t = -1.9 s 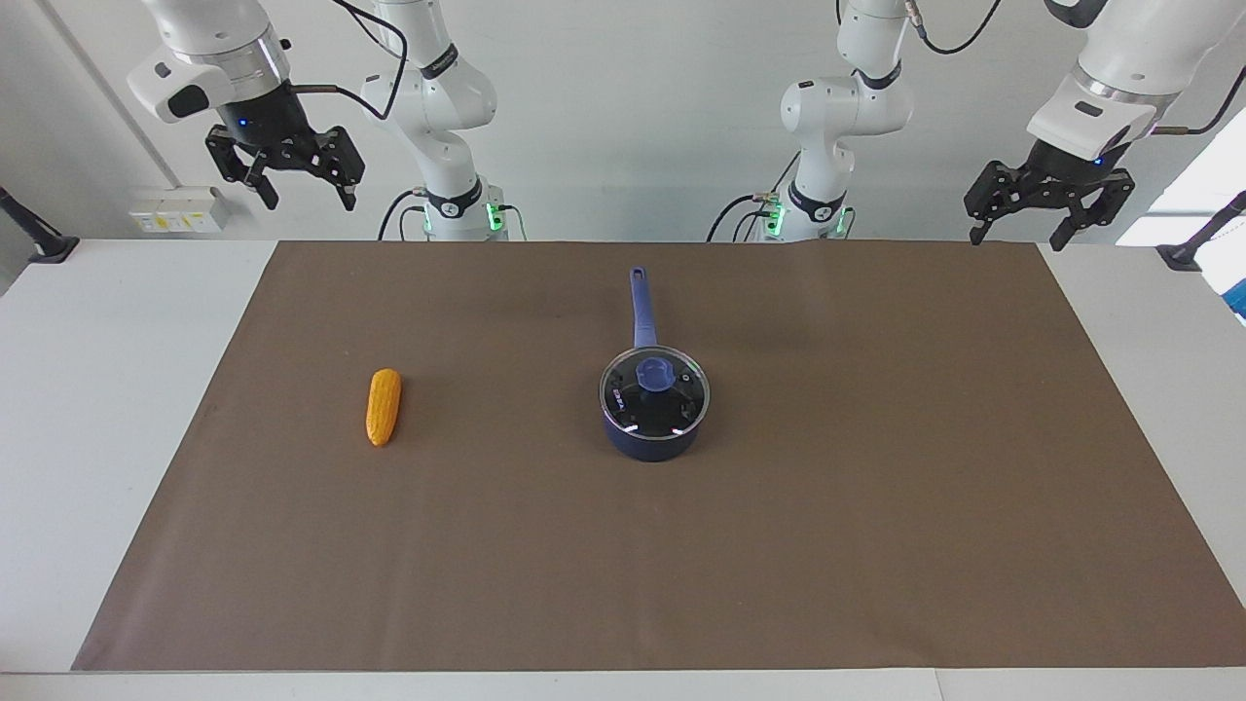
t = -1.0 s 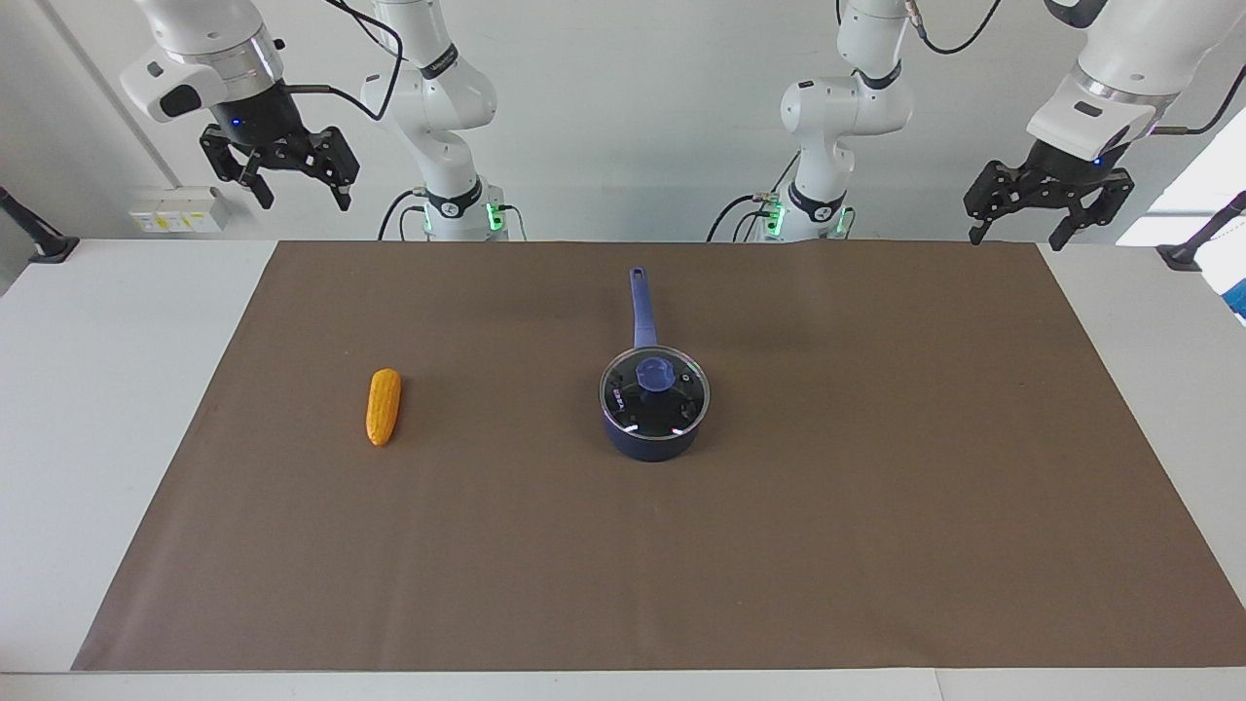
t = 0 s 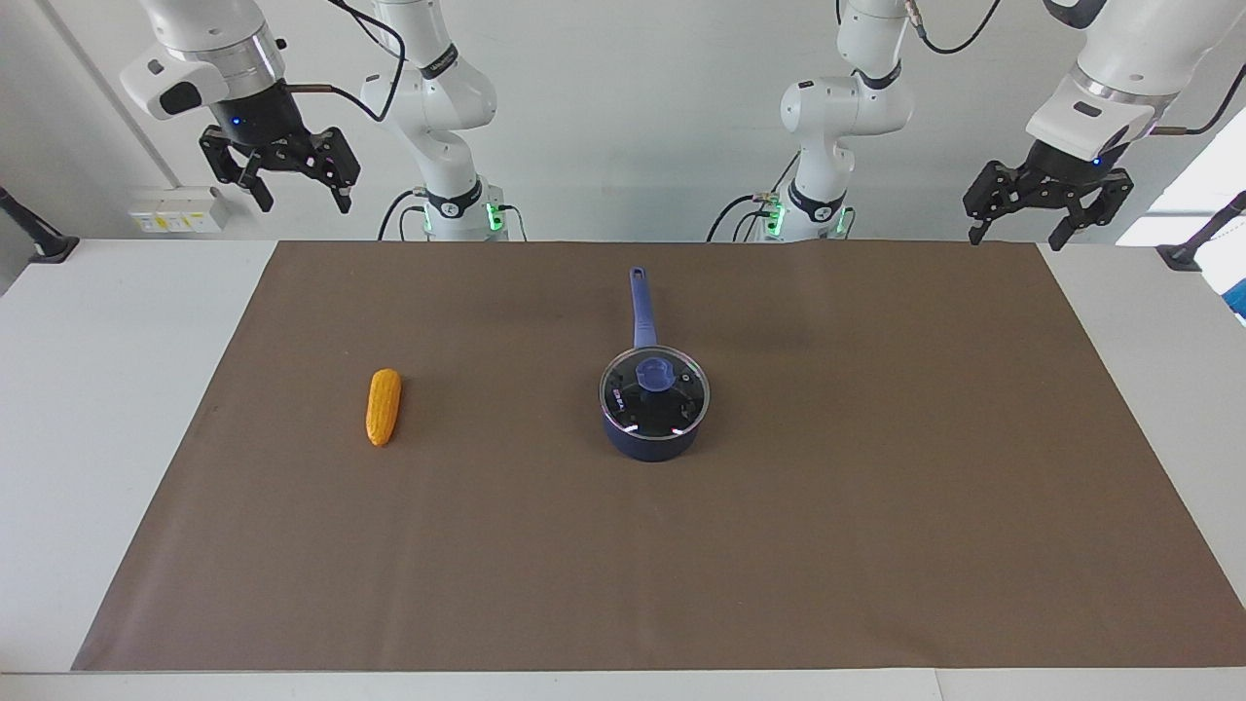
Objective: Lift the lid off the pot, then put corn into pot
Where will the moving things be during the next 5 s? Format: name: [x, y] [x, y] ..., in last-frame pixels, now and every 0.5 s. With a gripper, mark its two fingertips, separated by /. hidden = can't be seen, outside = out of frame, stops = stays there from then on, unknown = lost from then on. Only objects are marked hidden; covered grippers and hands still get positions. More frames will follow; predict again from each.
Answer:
robot's left gripper: [979, 240]/[1055, 244] [971, 243]/[1046, 248] [899, 260]/[972, 269] [782, 287]/[849, 295] [704, 305]/[765, 312] [645, 337]/[703, 343] [624, 364]/[680, 368] [627, 376]/[684, 379] [631, 384]/[682, 387] [642, 390]/[672, 392] [644, 391]/[670, 393]

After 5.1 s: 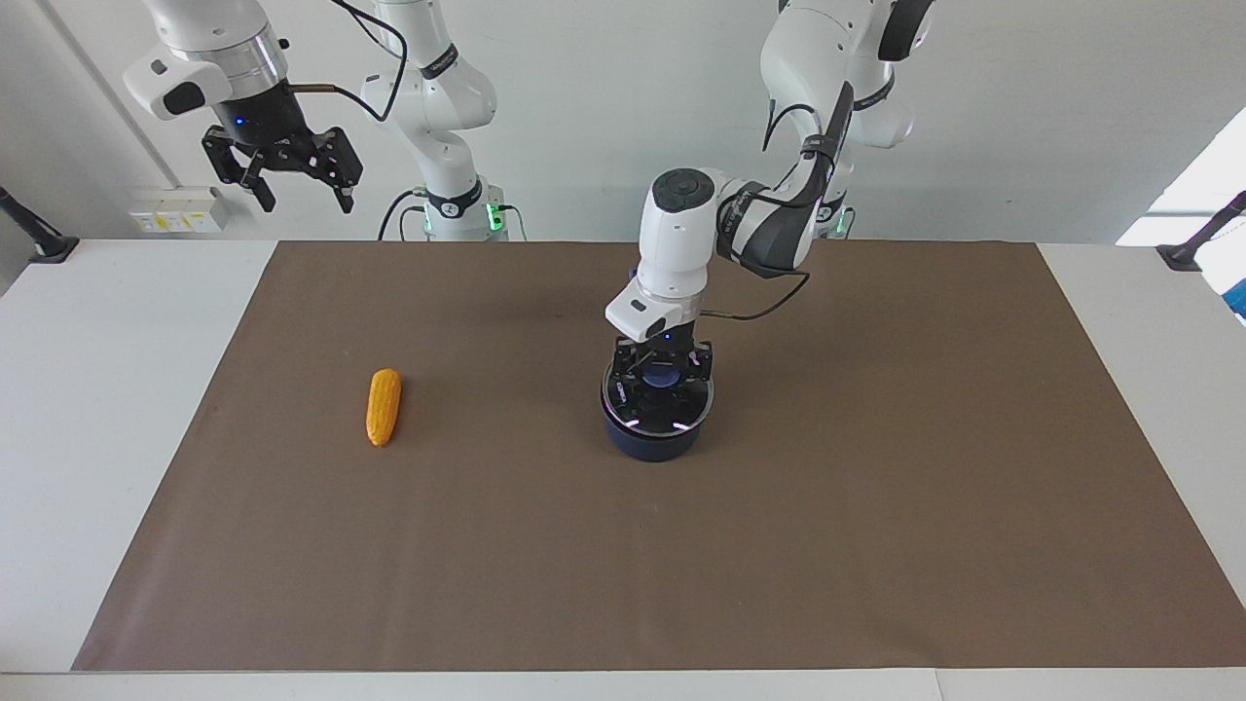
glass lid with blue knob: [658, 391] [665, 384] [738, 399] [816, 414] [898, 424] [942, 432] [943, 442] [936, 450] stops
robot's left gripper: [645, 392]/[671, 393] [653, 384]/[680, 386] [707, 388]/[736, 387] [804, 419]/[833, 419] [893, 429]/[921, 431] [943, 435]/[970, 438] [933, 448]/[960, 452] [927, 453]/[953, 457] [919, 450]/[964, 457] [939, 406]/[1001, 417] [982, 304]/[1055, 312]
robot's right gripper: [273, 206]/[345, 208] [273, 206]/[345, 208] [273, 206]/[345, 208] [273, 206]/[345, 208] [273, 206]/[345, 208] [271, 206]/[343, 208] [277, 241]/[349, 243] [328, 388]/[389, 388] [351, 408]/[405, 408] [364, 412]/[402, 410] [360, 409]/[384, 408]

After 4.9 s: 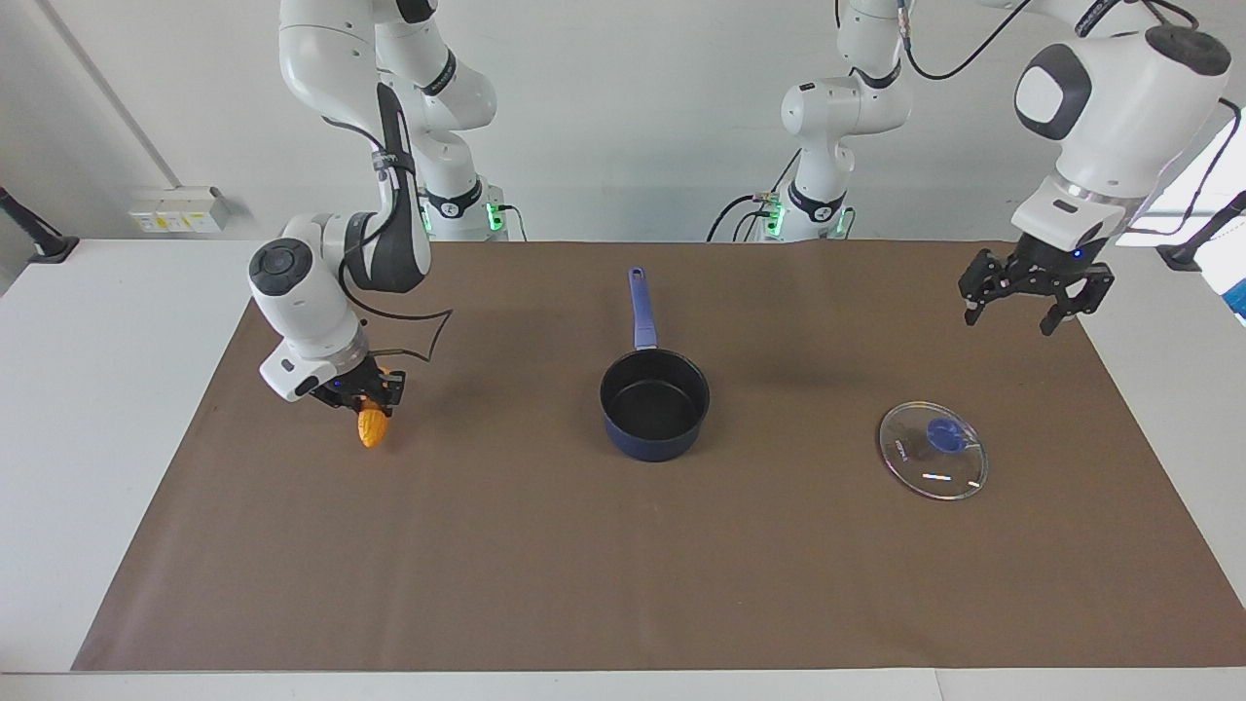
yellow corn cob: [374, 411] [426, 392] [552, 374] [629, 391] [643, 402] [645, 405] [649, 403] [653, 406] stops
robot's left gripper: [977, 317]/[1048, 325] [1001, 240]/[1078, 249] [981, 225]/[1058, 236] [980, 217]/[1057, 228] [978, 217]/[1054, 226] [970, 211]/[1046, 219] stops
robot's right gripper: [363, 412]/[386, 411] [421, 387]/[446, 387] [545, 371]/[570, 374] [636, 392]/[659, 396] [638, 401]/[661, 406] [634, 403]/[657, 406] [640, 399]/[663, 403] [642, 402]/[664, 405] [634, 395]/[682, 400] [625, 371]/[682, 377] [518, 343]/[582, 350]

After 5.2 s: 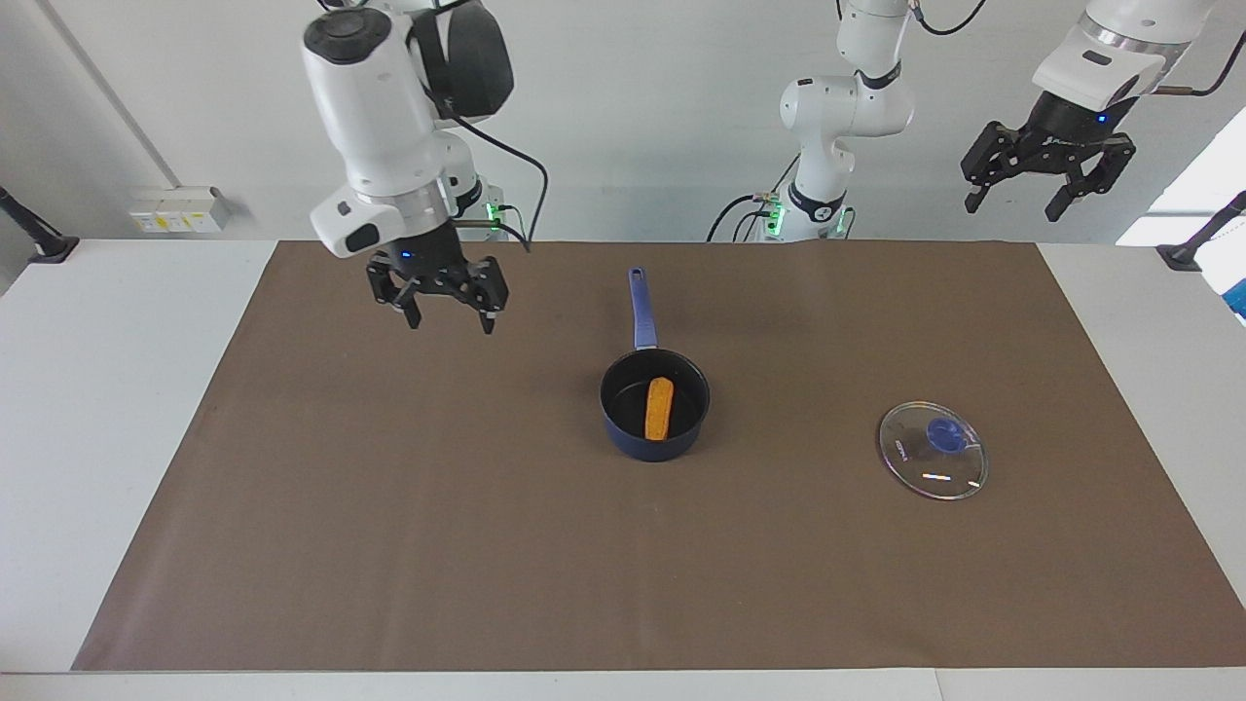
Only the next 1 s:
robot's right gripper: [422, 325]/[489, 330] [311, 254]/[381, 258] [292, 230]/[361, 234]

